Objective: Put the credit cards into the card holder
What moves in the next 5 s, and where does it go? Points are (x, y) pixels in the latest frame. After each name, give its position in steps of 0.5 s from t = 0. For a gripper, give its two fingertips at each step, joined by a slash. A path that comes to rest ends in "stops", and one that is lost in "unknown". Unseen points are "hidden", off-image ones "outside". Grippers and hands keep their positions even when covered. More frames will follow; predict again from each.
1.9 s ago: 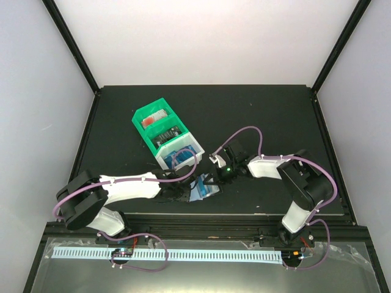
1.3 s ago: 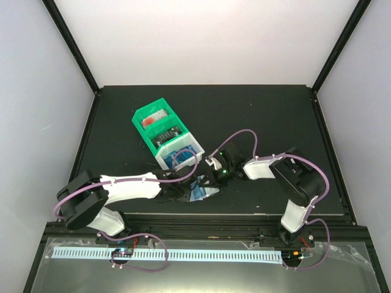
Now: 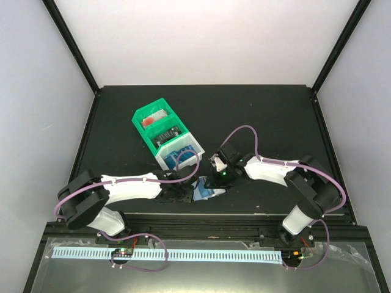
blue credit card: (205, 188) (203, 189) (203, 189) (203, 189) (201, 189) stops
robot's left gripper: (185, 195)/(189, 196) (187, 196)/(190, 196) (187, 195)/(191, 196) (184, 189)/(191, 189) (180, 190)/(188, 190) (185, 191)/(195, 191) (188, 190)/(197, 189) (190, 190)/(198, 189) (188, 191)/(197, 191) (187, 191)/(196, 191) (186, 193)/(193, 193)

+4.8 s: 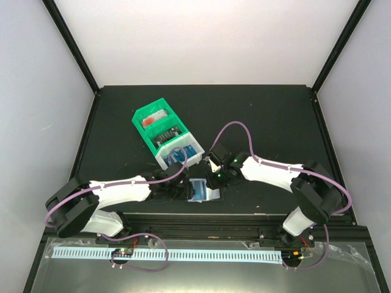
robot's left gripper: (184, 193)/(195, 193) (188, 194)/(192, 194) (191, 192)/(191, 192) (198, 188)/(199, 188) (209, 187)/(211, 187) (210, 188)/(214, 188) (208, 190)/(215, 191) (212, 190)/(220, 192) (214, 190)/(223, 192) (217, 190)/(223, 191) (218, 191)/(224, 192)
robot's right gripper: (207, 186)/(211, 184) (208, 186)/(212, 185) (209, 182)/(213, 181) (218, 170)/(222, 170) (225, 169)/(229, 169) (222, 169)/(227, 169) (217, 172)/(223, 172) (222, 173)/(230, 173) (223, 171)/(232, 171) (228, 171)/(236, 171) (224, 175)/(230, 175)

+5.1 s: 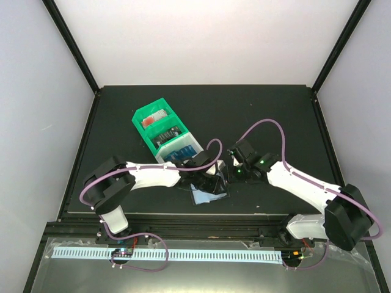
robot's left gripper: (220, 190)/(225, 191) (216, 186)/(222, 188) (209, 189)/(216, 191) (207, 190)/(213, 191) (200, 188)/(207, 189) (193, 191)/(200, 191) (190, 191)/(196, 191) (176, 158)/(192, 157) (146, 150)/(161, 145) (135, 160)/(151, 152) (135, 157)/(150, 148)
robot's right gripper: (225, 176)/(230, 176) (224, 178)/(230, 177) (219, 179)/(221, 178) (219, 184)/(219, 184) (223, 187)/(224, 187) (223, 188)/(223, 188) (222, 184)/(223, 184) (222, 166)/(228, 165) (211, 141)/(220, 139) (194, 138)/(203, 136) (171, 152)/(180, 148)

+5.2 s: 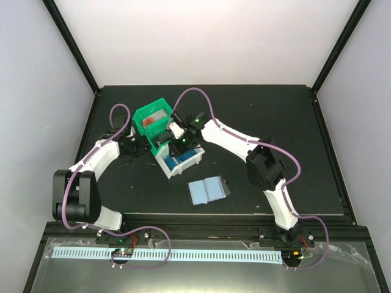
robot's left gripper: (136, 156)/(151, 147) (145, 154)/(157, 146) (148, 154)/(159, 146) (149, 156)/(158, 151) (150, 157)/(158, 151) (150, 157)/(158, 151) (150, 157)/(158, 152) (151, 157)/(158, 152) (150, 157)/(158, 151) (150, 156)/(161, 148) (166, 154)/(172, 146)
robot's right gripper: (171, 155)/(179, 151) (172, 154)/(181, 150) (172, 161)/(182, 155) (174, 162)/(177, 160) (170, 162)/(173, 161) (165, 164)/(171, 162) (165, 165)/(169, 164) (167, 169)/(172, 168) (171, 164)/(171, 163) (175, 155)/(176, 155) (175, 145)/(177, 146)

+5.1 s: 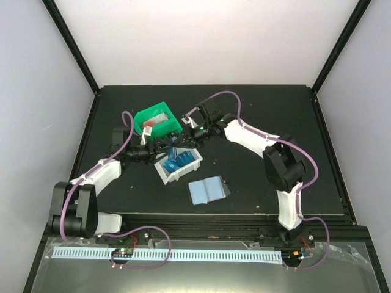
blue credit card with stripe: (173, 150) (174, 147) (175, 147) (177, 148) (177, 146) (177, 144) (175, 140) (171, 136) (170, 134) stops
blue credit card: hidden hidden hidden (178, 148) (179, 146) (179, 144) (177, 140) (173, 136) (171, 134) stops
robot's left gripper: (168, 153)/(173, 145) (169, 153)/(173, 147) (170, 154)/(173, 149) (172, 151)/(172, 150) (173, 147)/(173, 147) (171, 145)/(171, 145) (170, 142)/(170, 141) (169, 140)/(169, 140) (164, 136)/(164, 136) stops
robot's right gripper: (174, 145)/(176, 146) (178, 143)/(178, 143) (179, 145)/(179, 145) (183, 145)/(184, 145) (185, 143)/(185, 144) (185, 141)/(185, 142) (185, 139)/(185, 139) (185, 138)/(185, 138) (186, 132)/(187, 134) (179, 137)/(180, 138) (178, 138)/(179, 138)

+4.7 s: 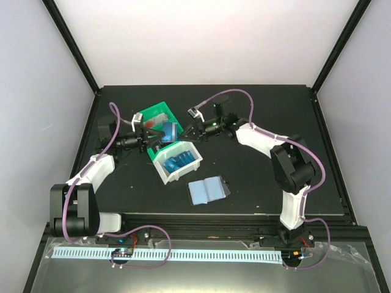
blue credit card with stripe: (169, 132) (170, 131) (169, 130) (170, 134) (170, 142) (179, 161) (182, 186) (181, 193) stops
blue credit card: (170, 132) (170, 131) (170, 130) (174, 125) (192, 121) (211, 146) (208, 177) (208, 185) (208, 187) stops
robot's left gripper: (164, 134)/(164, 134) (164, 133)/(164, 133) (165, 133)/(165, 133) (166, 138)/(166, 137) (165, 143)/(165, 143) (174, 162)/(175, 162) (178, 188)/(179, 188) (176, 194)/(177, 194) (178, 196)/(179, 196) stops
robot's right gripper: (179, 138)/(180, 139) (177, 137)/(177, 138) (175, 134)/(175, 134) (178, 130)/(178, 131) (191, 123)/(191, 123) (214, 151)/(214, 151) (209, 185)/(210, 185) (212, 190)/(212, 190) (210, 192)/(210, 192) stops

